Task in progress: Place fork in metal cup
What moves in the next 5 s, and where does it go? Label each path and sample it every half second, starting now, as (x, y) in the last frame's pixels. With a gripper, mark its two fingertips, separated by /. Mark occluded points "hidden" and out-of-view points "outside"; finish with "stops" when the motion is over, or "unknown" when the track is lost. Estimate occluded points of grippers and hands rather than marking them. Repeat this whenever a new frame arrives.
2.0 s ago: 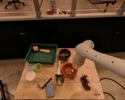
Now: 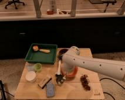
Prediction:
small metal fork: (63, 81) (62, 82) (62, 82) (60, 82) (60, 82) (59, 82) (59, 82) (59, 82) (58, 81) (56, 82) (56, 82)
robot's right gripper: (66, 75)/(66, 75) (66, 76)/(65, 76) (65, 77)/(64, 76) (63, 78)/(62, 78) (61, 78)/(61, 78) (60, 79)/(60, 79) (61, 79)/(57, 78) (66, 80)/(53, 78) (67, 80)/(52, 77) stops

